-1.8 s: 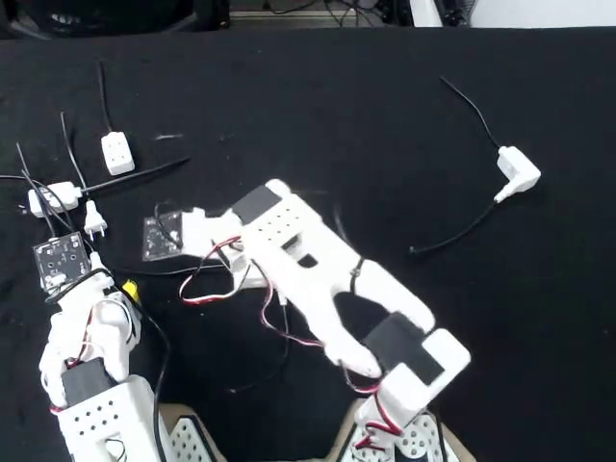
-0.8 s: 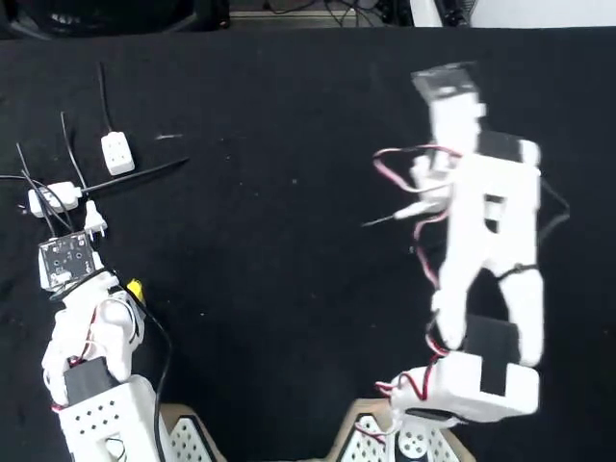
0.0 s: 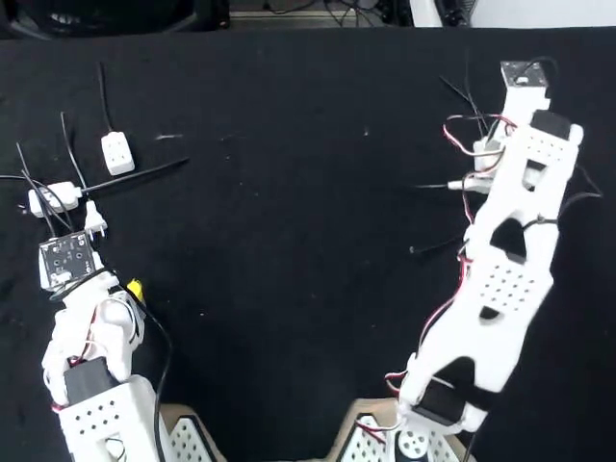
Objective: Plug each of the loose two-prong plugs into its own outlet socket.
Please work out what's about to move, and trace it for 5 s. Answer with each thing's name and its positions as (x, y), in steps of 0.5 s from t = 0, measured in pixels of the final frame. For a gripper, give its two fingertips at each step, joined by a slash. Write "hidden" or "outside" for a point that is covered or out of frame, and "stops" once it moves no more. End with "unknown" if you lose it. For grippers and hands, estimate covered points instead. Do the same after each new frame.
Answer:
white outlet socket with black cord: hidden hidden hidden hidden hidden hidden hidden (60, 264) (60, 261) (64, 253) (114, 259)
left gripper: (124, 286)/(135, 280) (124, 286)/(135, 280) (124, 286)/(135, 280) (129, 285)/(140, 279) (129, 285)/(140, 279) (117, 281)/(130, 276) (76, 277)/(96, 273) (46, 267)/(75, 261) (43, 259)/(74, 251) (50, 253)/(81, 245) (105, 254)/(137, 251)
right gripper: (473, 167)/(500, 167) (474, 168)/(501, 169) (475, 163)/(507, 167) (419, 145)/(450, 145) (310, 211)/(335, 197) (305, 229)/(324, 219) (303, 237)/(320, 227) (303, 237)/(320, 227) (303, 237)/(320, 227) (303, 237)/(320, 227) (309, 233)/(326, 224)

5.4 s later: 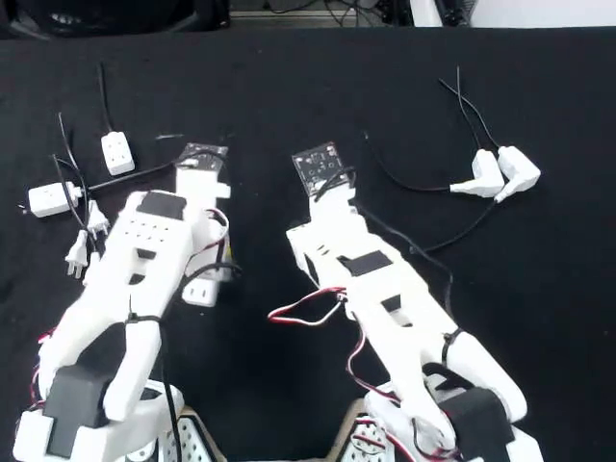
white outlet socket with black cord: (203, 283) (215, 287) (227, 291) (237, 293) (239, 292) stops
white two-prong plug with black cord: (93, 272) (93, 272) (93, 272) (93, 272) hidden hidden hidden (93, 272) (93, 272) (106, 274) (107, 268)
left gripper: (194, 271)/(226, 276) (204, 282)/(230, 278) (214, 293)/(234, 279) (218, 298)/(233, 278) (200, 279)/(216, 265) (177, 262)/(193, 250) (136, 256)/(153, 242) (79, 262)/(102, 246) (70, 258)/(88, 249) (69, 256)/(99, 253) (64, 254)/(93, 245)

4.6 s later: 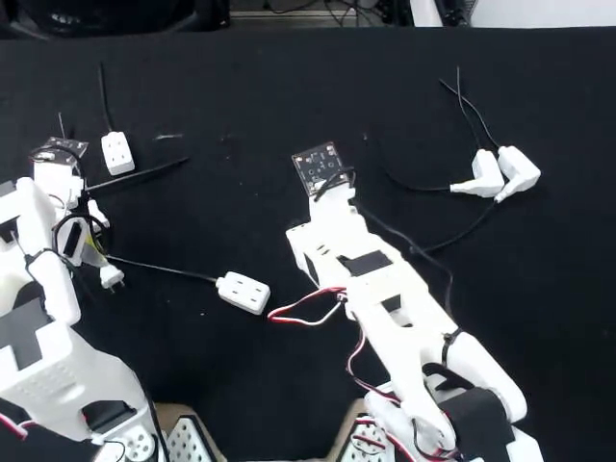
white two-prong plug with black cord: (75, 251) (67, 253) (58, 243) hidden hidden hidden (245, 241) (245, 241) (281, 265) (340, 306) hidden
left gripper: (69, 256)/(101, 253) (63, 253)/(90, 243) (52, 242)/(73, 234) (121, 225)/(137, 222) (243, 205)/(257, 208) (203, 225)/(220, 222) (159, 266)/(174, 256) (160, 260)/(172, 249) stops
right gripper: (321, 226)/(339, 218) (321, 226)/(339, 218) (321, 226)/(339, 218) (332, 224)/(350, 218) (350, 220)/(370, 218) (318, 231)/(338, 223) (271, 245)/(295, 232) (239, 237)/(262, 239) (273, 260)/(291, 257) (330, 302)/(346, 295) (331, 307)/(342, 293)

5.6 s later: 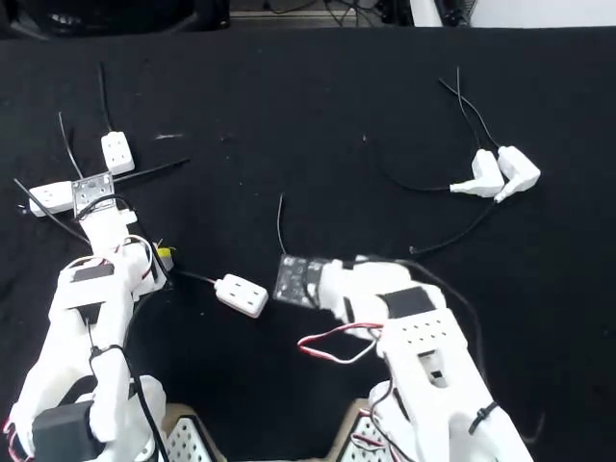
white two-prong plug with black cord: hidden hidden hidden hidden (385, 319) (378, 316) (353, 315) (343, 314) hidden hidden hidden
right gripper: (333, 312)/(337, 292) (321, 317)/(333, 298) (309, 320)/(326, 303) (329, 308)/(344, 298) (378, 305)/(395, 297) (388, 299)/(404, 278) (358, 309)/(366, 286) (350, 317)/(344, 294) (353, 321)/(338, 303) (354, 323)/(339, 308) (354, 324)/(342, 311)

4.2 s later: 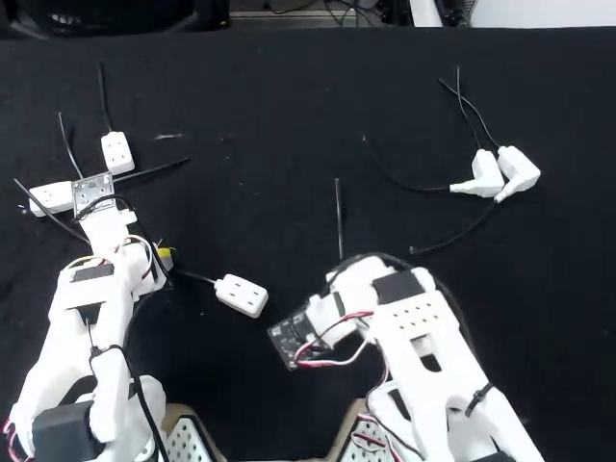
white two-prong plug with black cord: hidden hidden hidden hidden (307, 295) (300, 287) (313, 293) (338, 309) (338, 305) (330, 312) (338, 309)
right gripper: (353, 322)/(337, 307) (354, 323)/(340, 309) (354, 324)/(344, 312) (316, 311)/(321, 295) (314, 302)/(316, 286) (304, 295)/(308, 278) (313, 300)/(320, 285) (335, 317)/(345, 302) (335, 313)/(345, 298) (328, 320)/(337, 304) (335, 317)/(343, 301)

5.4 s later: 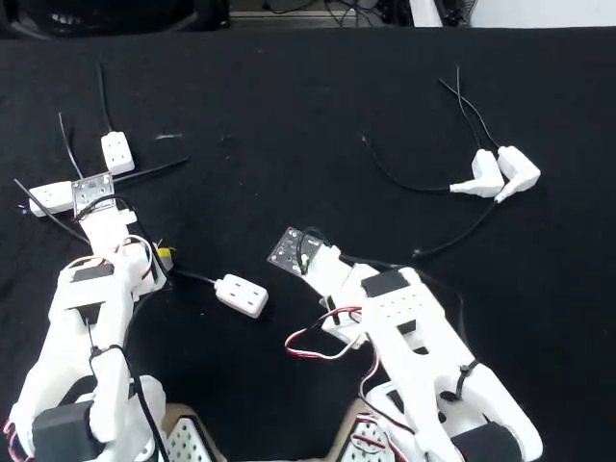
white two-prong plug with black cord: (340, 309) (319, 296) hidden hidden hidden hidden hidden hidden hidden hidden hidden
left gripper: (160, 260)/(172, 249) (161, 269)/(172, 259) (166, 275)/(174, 253) (171, 280)/(175, 247) (178, 282)/(182, 255) (184, 283)/(189, 262) (188, 283)/(193, 259) (191, 281)/(195, 250) (193, 282)/(196, 251) (191, 282)/(195, 252) (186, 280)/(189, 251)
right gripper: (337, 317)/(346, 301) (317, 304)/(325, 289) (276, 305)/(285, 289) (236, 305)/(244, 290) (237, 306)/(245, 291) (237, 307)/(246, 291) (239, 307)/(248, 292) (241, 308)/(250, 292) (242, 306)/(250, 290) (243, 304)/(252, 288) (246, 302)/(257, 285)

